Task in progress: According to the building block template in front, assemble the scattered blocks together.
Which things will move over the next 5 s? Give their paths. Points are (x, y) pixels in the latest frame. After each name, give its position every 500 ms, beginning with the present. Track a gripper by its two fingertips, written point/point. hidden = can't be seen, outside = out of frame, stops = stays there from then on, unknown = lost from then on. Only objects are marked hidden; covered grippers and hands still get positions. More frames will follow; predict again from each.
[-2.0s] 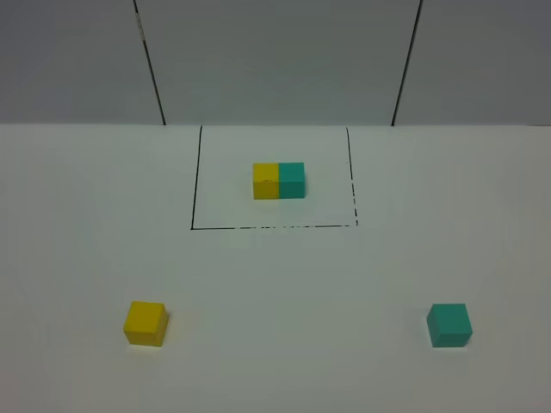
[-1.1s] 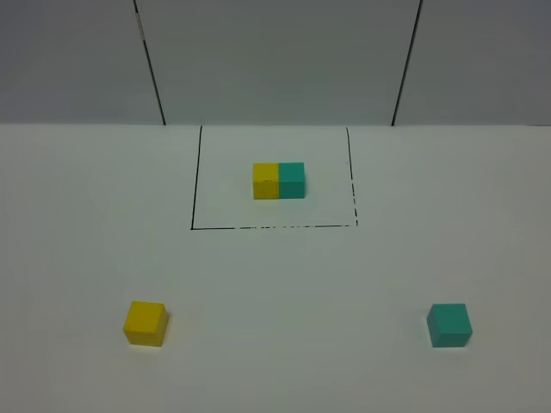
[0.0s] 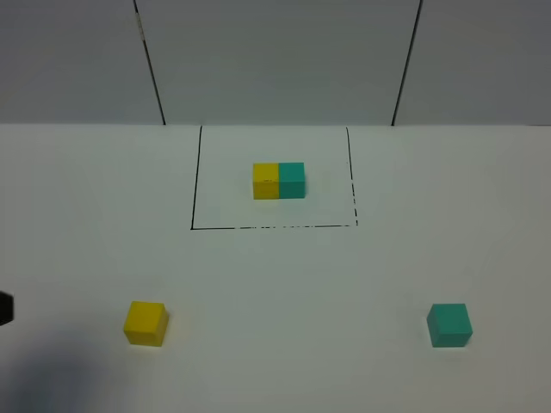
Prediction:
yellow cube: (146, 324) (146, 324) (146, 324) (146, 324) (146, 324) (145, 324) (142, 324) (138, 324) (179, 259) (237, 236) (282, 256)
left gripper: (0, 325)/(7, 322) (45, 301)/(114, 301) (89, 320)/(158, 325) (96, 324)/(162, 328) (104, 332)/(168, 334) (111, 334)/(169, 335) (114, 336)/(163, 339) (117, 339)/(157, 342) (161, 273)/(188, 289) (230, 243)/(234, 270) (276, 262)/(274, 289)

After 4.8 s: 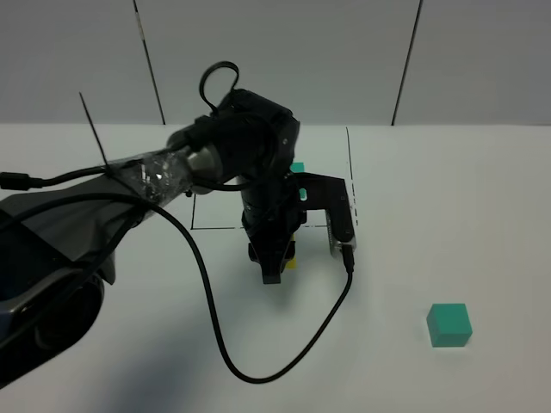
yellow cube: (280, 247) (288, 274) stops
left gripper: (274, 254)/(272, 282) (281, 278)/(280, 305) (282, 281)/(281, 307) (283, 278)/(283, 309) (228, 234)/(248, 265) (158, 181)/(204, 211) (33, 162)/(86, 178) outside outside outside outside

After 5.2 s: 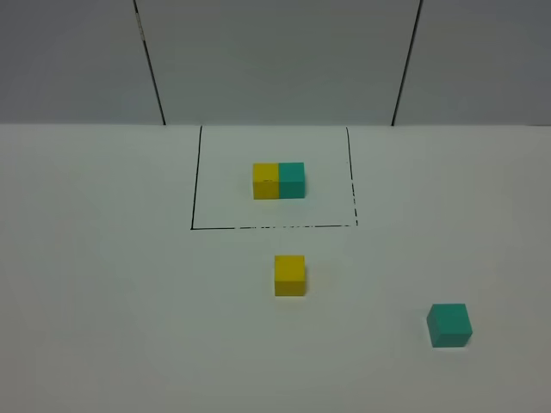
teal cube: (449, 325) (449, 325) (449, 325) (449, 325) (449, 325) (449, 325) (449, 325) (449, 325) (449, 325) (451, 326) (440, 298)
right gripper: outside outside outside outside outside (506, 293)/(541, 297) (439, 311)/(514, 314) (415, 330)/(498, 329) (410, 340)/(490, 338) (424, 345)/(480, 342) (427, 325)/(458, 314)

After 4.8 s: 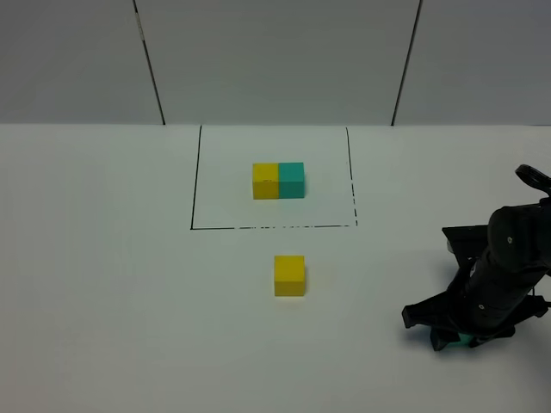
teal cube: (453, 326) (425, 269) (385, 266) (359, 271) (344, 276) (335, 278) (331, 278) (330, 277) (329, 275) (326, 277) (322, 277)
right gripper: (437, 348)/(472, 345) (416, 301)/(443, 282) (403, 300)/(400, 271) (375, 301)/(370, 273) (354, 308)/(351, 279) (347, 311)/(344, 282) (346, 312)/(342, 282) (347, 310)/(342, 281) (346, 309)/(341, 280) (343, 311)/(338, 282) (340, 312)/(335, 283)

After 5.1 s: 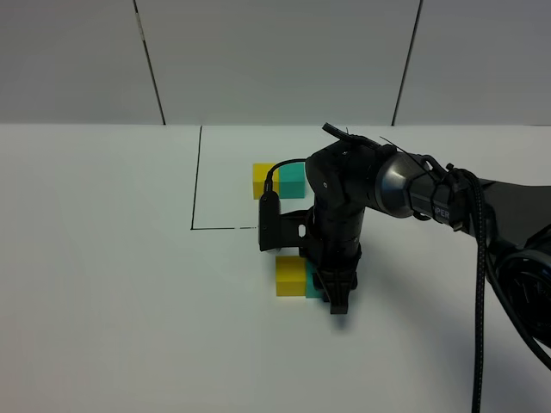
right gripper: (339, 312)/(334, 283) (338, 312)/(333, 283) (324, 314)/(322, 270) (308, 316)/(309, 263) (299, 304)/(300, 251) (380, 231)/(431, 196) (442, 176)/(529, 155) outside outside outside outside

